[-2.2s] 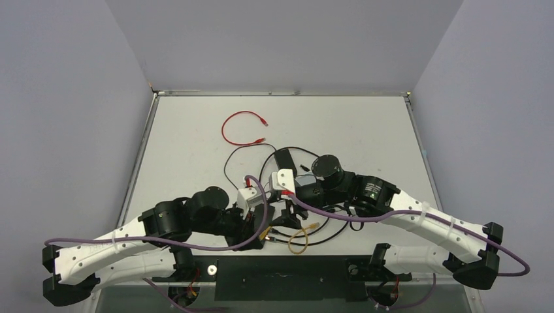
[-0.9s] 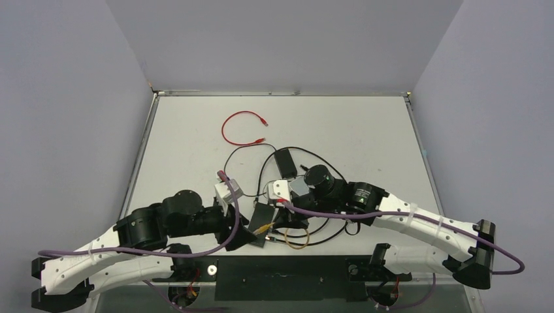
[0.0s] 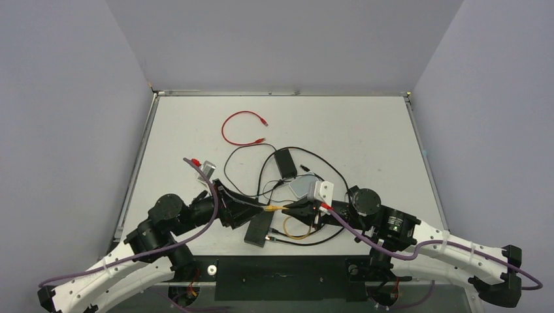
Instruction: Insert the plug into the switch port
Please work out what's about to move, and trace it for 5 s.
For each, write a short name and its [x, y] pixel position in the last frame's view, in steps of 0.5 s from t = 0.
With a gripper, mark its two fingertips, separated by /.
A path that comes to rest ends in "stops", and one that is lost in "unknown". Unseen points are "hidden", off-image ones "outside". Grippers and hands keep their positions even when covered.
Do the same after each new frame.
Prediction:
yellow ethernet cable: [293, 221] [289, 220] [288, 221] [287, 223] [285, 226] [285, 227] [285, 227] [284, 231] [283, 238] [283, 242] [283, 242]
robot's left gripper: [258, 201]/[264, 207] [263, 204]/[265, 208] [260, 208]/[262, 211] [256, 209]/[258, 212] [256, 209]/[257, 212] [256, 209]/[257, 212] [256, 210]/[257, 211] [256, 212]/[257, 214] [258, 221]/[259, 223] [258, 226]/[259, 228] [258, 226]/[259, 229]
robot's right gripper: [282, 210]/[282, 207] [277, 207]/[277, 204] [278, 206]/[278, 203] [276, 210]/[276, 207] [273, 213]/[274, 211] [273, 214]/[273, 211] [273, 215]/[274, 212] [275, 224]/[276, 214] [271, 232]/[270, 220] [267, 234]/[265, 224] [264, 234]/[263, 227]

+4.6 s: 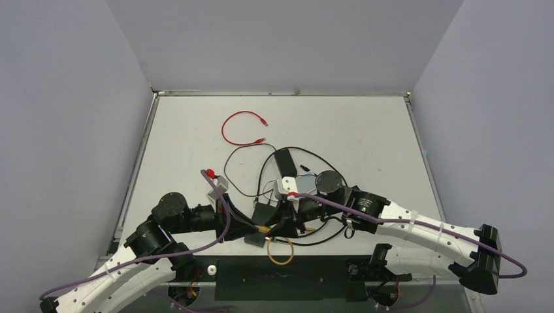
yellow ethernet cable: [283, 242] [283, 242] [286, 238] [288, 234] hidden hidden hidden [303, 225] [305, 225] [311, 221] [318, 214]
robot's left gripper: [258, 226]/[259, 228] [258, 226]/[258, 229] [257, 226]/[258, 229] [254, 215]/[258, 226] [249, 206]/[256, 215] [250, 203]/[258, 210] [248, 207]/[259, 209] [242, 213]/[253, 213] [243, 215]/[254, 214] stops
robot's right gripper: [266, 234]/[265, 225] [264, 234]/[263, 227] [263, 233]/[263, 228] [268, 225]/[269, 220] [316, 157]/[320, 153] [345, 148]/[350, 146] [304, 191]/[307, 188] [286, 210]/[288, 207] [280, 221]/[282, 217] stops

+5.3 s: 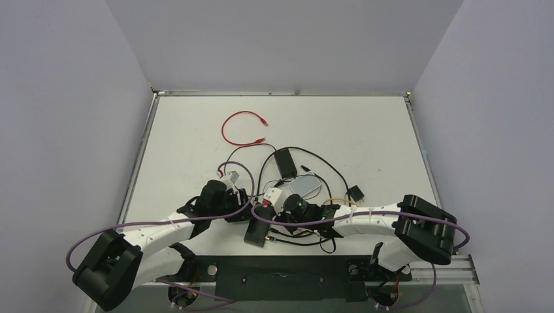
yellow ethernet cable: [322, 210] [324, 210] [325, 212] [324, 213] [322, 215] [320, 215] [319, 215] [321, 212] [330, 200] [352, 169] [370, 139]
black network switch: [260, 225] [258, 227] [256, 229] [255, 229] [253, 230] [252, 230] [251, 229] [256, 218] [273, 187] [311, 130] [333, 91]
thick black ethernet cable: [304, 196] [304, 197] [303, 198] [302, 198] [301, 199] [300, 199] [300, 199] [301, 197] [304, 191] [308, 176] [319, 159]
robot's left gripper: [247, 214]/[258, 213] [249, 213]/[259, 213] [251, 215]/[260, 215] [250, 216]/[259, 216] [249, 216]/[256, 216] [249, 216]/[255, 216] [249, 214]/[254, 214] [246, 212]/[256, 213] [245, 201]/[256, 201] [243, 204]/[255, 204] [241, 206]/[253, 207]
robot's right gripper: [278, 221]/[279, 217] [277, 222]/[278, 219] [275, 225]/[276, 222] [273, 226]/[274, 223] [270, 226]/[272, 222] [270, 225]/[271, 221] [268, 223]/[270, 220] [269, 219]/[270, 216] [289, 194]/[292, 191] [332, 140]/[336, 139] [349, 96]/[354, 95]

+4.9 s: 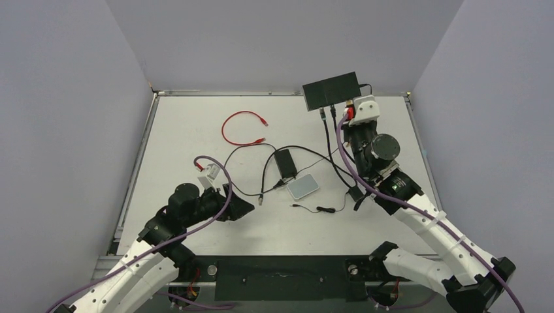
yellow ethernet cable: [370, 138] [376, 140] [380, 146] [380, 156] [381, 160] stops
black network switch: [332, 91] [342, 89] [349, 97] [352, 116] [347, 123] stops
thick black ethernet cable: [317, 161] [330, 147] [349, 145] [372, 154] [375, 157] stops
robot's right gripper: [348, 106]/[353, 105] [367, 83]/[372, 83] [363, 106]/[366, 104] [363, 120]/[366, 119] [360, 129]/[369, 127] [354, 110]/[368, 109] [315, 148]/[328, 141] [311, 189]/[319, 184] [302, 195]/[308, 192] [301, 175]/[307, 174] [303, 173]/[310, 172]

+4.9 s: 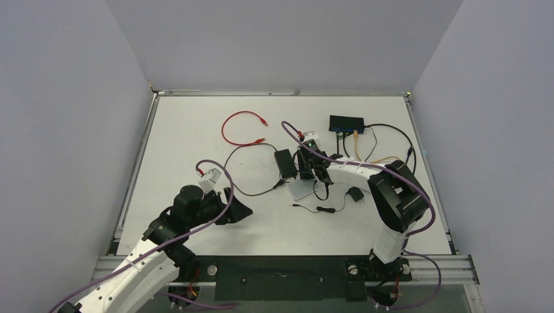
small light grey switch: [302, 188] [294, 199] [282, 210] [267, 221] [266, 222] [266, 222] [265, 222] [261, 223] stops
robot's left gripper: [238, 211]/[251, 210] [238, 211]/[251, 210] [238, 212]/[251, 211] [238, 213]/[250, 211] [239, 218]/[251, 216] [244, 231]/[255, 226] [247, 228]/[258, 224] [245, 224]/[258, 219] [243, 212]/[257, 208] stops
robot's right gripper: [303, 173]/[310, 172] [299, 181]/[306, 181] [282, 194]/[292, 196] [266, 203]/[276, 206] [281, 191]/[292, 193] [291, 208]/[300, 208] [280, 217]/[286, 217] [277, 225]/[282, 224] [277, 232]/[282, 230] [297, 213]/[306, 208] [302, 210]/[311, 201]

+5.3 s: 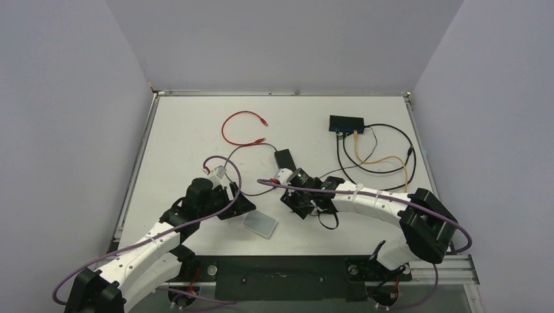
robot's right gripper: [298, 211]/[304, 202] [297, 216]/[302, 208] [297, 214]/[301, 207] [297, 212]/[298, 211] [292, 222]/[293, 221] [288, 229]/[290, 228] [285, 235]/[286, 233] [281, 234]/[282, 232] stops

